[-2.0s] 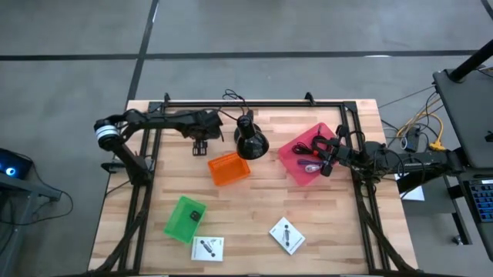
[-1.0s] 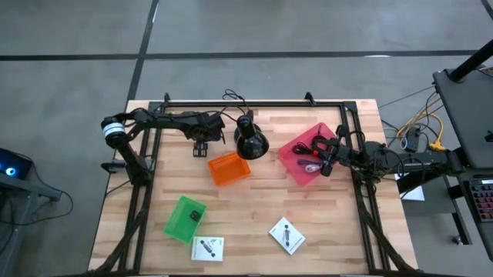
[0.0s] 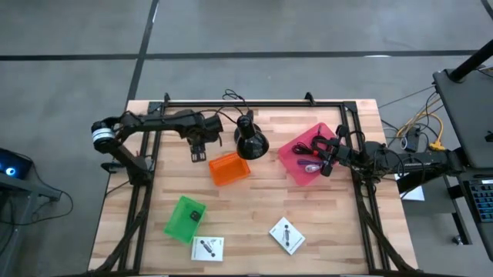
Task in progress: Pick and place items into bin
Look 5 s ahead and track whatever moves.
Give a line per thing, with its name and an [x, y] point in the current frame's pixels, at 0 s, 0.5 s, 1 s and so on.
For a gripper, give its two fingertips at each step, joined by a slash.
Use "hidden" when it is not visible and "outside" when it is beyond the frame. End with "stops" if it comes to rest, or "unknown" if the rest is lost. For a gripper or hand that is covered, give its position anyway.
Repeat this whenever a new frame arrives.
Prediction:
robot's left gripper: [199, 139]/[200, 145] [199, 159]/[201, 165] [197, 184]/[200, 190] [190, 203]/[195, 207] [189, 204]/[194, 208] [184, 204]/[189, 208] [182, 208]/[188, 212] [182, 208]/[190, 214] [177, 209]/[185, 216] [196, 196]/[202, 203] [234, 179]/[237, 190]

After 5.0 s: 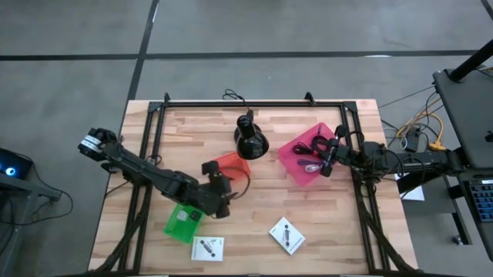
robot's left gripper: [234, 179]/[237, 190] [243, 179]/[244, 190] [240, 185]/[240, 185] [240, 184]/[240, 185] [240, 184]/[240, 185] [246, 197]/[245, 203] [253, 206]/[250, 218] [268, 211]/[265, 223] [270, 203]/[268, 215] [270, 209]/[268, 219] [269, 215]/[272, 223]
robot's right gripper: [309, 144]/[310, 141] [309, 146]/[309, 143] [319, 187]/[317, 184] [311, 182]/[311, 182] [303, 198]/[303, 198] [310, 228]/[310, 228] [306, 248]/[306, 248] [305, 255]/[305, 255] [304, 251]/[304, 251] stops

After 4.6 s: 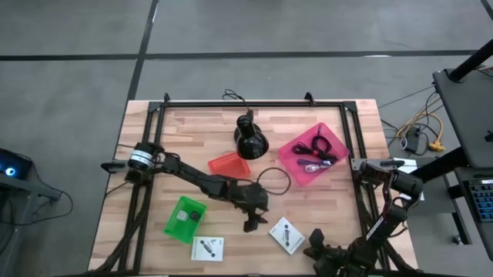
flat white product box: [287, 235] [287, 235] [287, 235] [287, 235] [286, 235] [285, 234] [281, 230] stops
robot's left gripper: [270, 211]/[269, 221] [269, 214]/[272, 221] [273, 218]/[277, 223] [271, 219]/[275, 224] [268, 224]/[273, 228] stops
robot's right gripper: [302, 251]/[302, 251] [302, 252]/[302, 252] [302, 253]/[302, 253] [298, 249]/[298, 249] [294, 247]/[294, 247] [291, 245]/[291, 245] [286, 240]/[286, 240] [283, 236]/[283, 236] [281, 232]/[281, 232] [288, 241]/[288, 241] [293, 247]/[293, 247]

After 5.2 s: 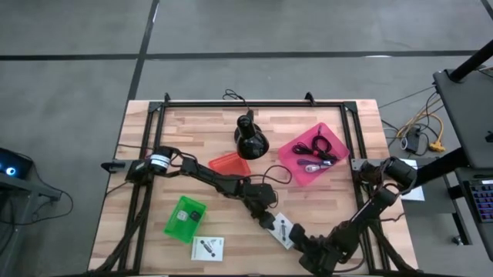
robot's right gripper: [293, 247]/[293, 247] [292, 244]/[292, 244] [288, 241]/[288, 241] [286, 238]/[286, 238] [284, 239]/[283, 239] [284, 240]/[283, 239] [289, 242]/[285, 236] [296, 246]/[291, 238] [296, 241]/[291, 233] [293, 234]/[288, 228] [289, 234]/[286, 228]

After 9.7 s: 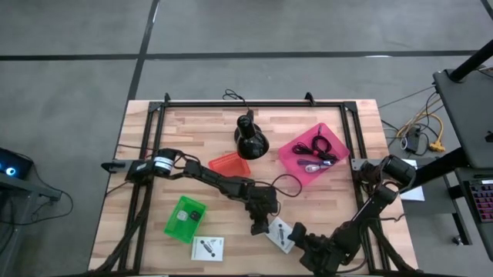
flat white product box: [282, 235] [282, 235] [283, 236] [283, 236] [282, 230] [308, 223] [314, 222] stops
robot's left gripper: [271, 231]/[271, 234] [274, 230]/[274, 233] [275, 232]/[274, 234] [274, 232]/[274, 234] [278, 231]/[277, 233] [280, 233]/[279, 235] [279, 232]/[278, 235] [281, 229]/[280, 232] [288, 223]/[287, 226] [292, 225]/[291, 228] [291, 233]/[290, 237]
robot's right gripper: [285, 234]/[280, 228] [287, 237]/[282, 230] [287, 236]/[282, 231] [284, 237]/[283, 236] [282, 224]/[282, 223] [283, 220]/[283, 219] [298, 219]/[297, 214] [323, 232]/[320, 219] [328, 228]/[326, 214] [326, 225]/[325, 212] [327, 223]/[327, 211]

